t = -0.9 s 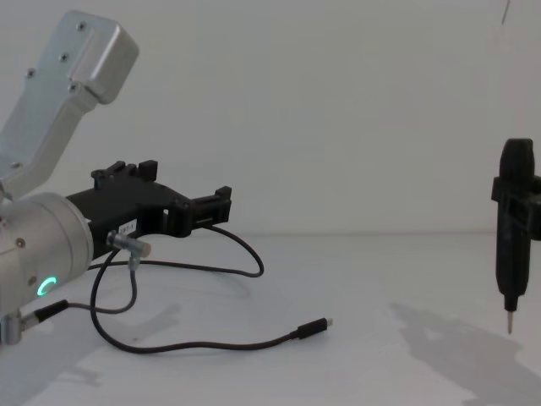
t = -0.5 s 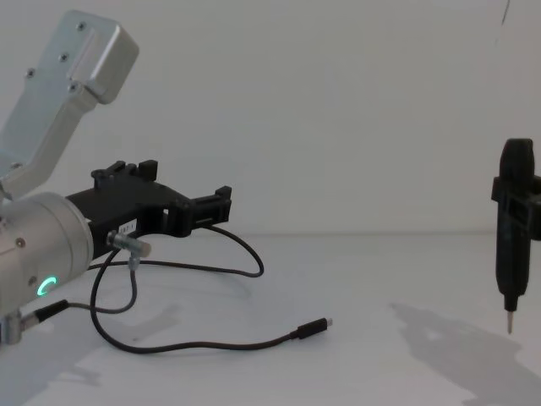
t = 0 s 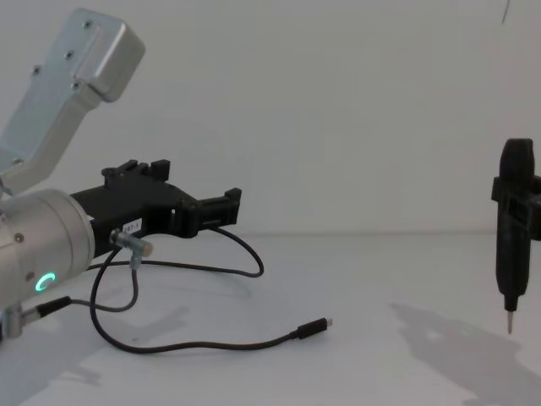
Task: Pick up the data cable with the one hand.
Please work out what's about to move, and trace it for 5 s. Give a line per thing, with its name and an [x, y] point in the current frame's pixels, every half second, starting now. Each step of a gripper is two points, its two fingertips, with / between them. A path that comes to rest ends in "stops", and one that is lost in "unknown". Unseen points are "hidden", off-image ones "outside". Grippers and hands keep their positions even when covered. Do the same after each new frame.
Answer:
left gripper: [162, 168]/[235, 197] [190, 187]/[255, 222] [201, 239]/[250, 284] [171, 307]/[197, 363] [143, 315]/[163, 374] [153, 318]/[173, 373] [171, 323]/[192, 375] [185, 325]/[205, 373] [192, 323]/[212, 366] [198, 322]/[218, 360] [213, 311]/[227, 340]

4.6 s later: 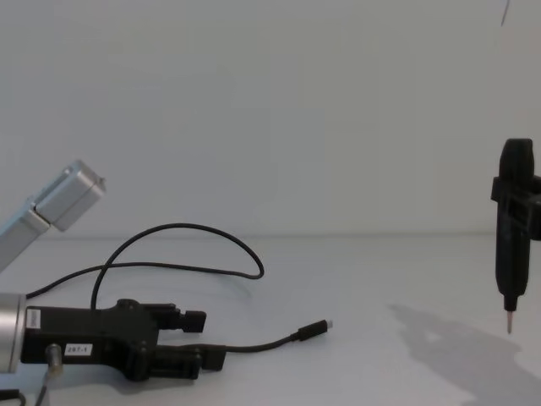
black data cable: [176, 287] [183, 277] [190, 266] [198, 256] [215, 241] [223, 237] [230, 237] stops
black voltage tester pen: [514, 227] [514, 227] [514, 227] [514, 227] [514, 226] [509, 170] [502, 101] [488, 56] [466, 48] [455, 62] [460, 82]
left gripper: [200, 321]/[219, 359] [216, 308]/[229, 336] [232, 295]/[240, 313] [249, 282]/[250, 290] [265, 249]/[267, 258] [273, 241]/[276, 250] [280, 241]/[284, 249] stops
right gripper: [499, 189]/[519, 186] [499, 189]/[519, 186] [499, 189]/[519, 186] [499, 189]/[519, 186] [499, 189]/[519, 185] [498, 129]/[518, 129] [496, 55]/[516, 59] [488, 9]/[508, 12] [470, 0]/[489, 3] [459, 11]/[477, 18] [461, 37]/[479, 43]

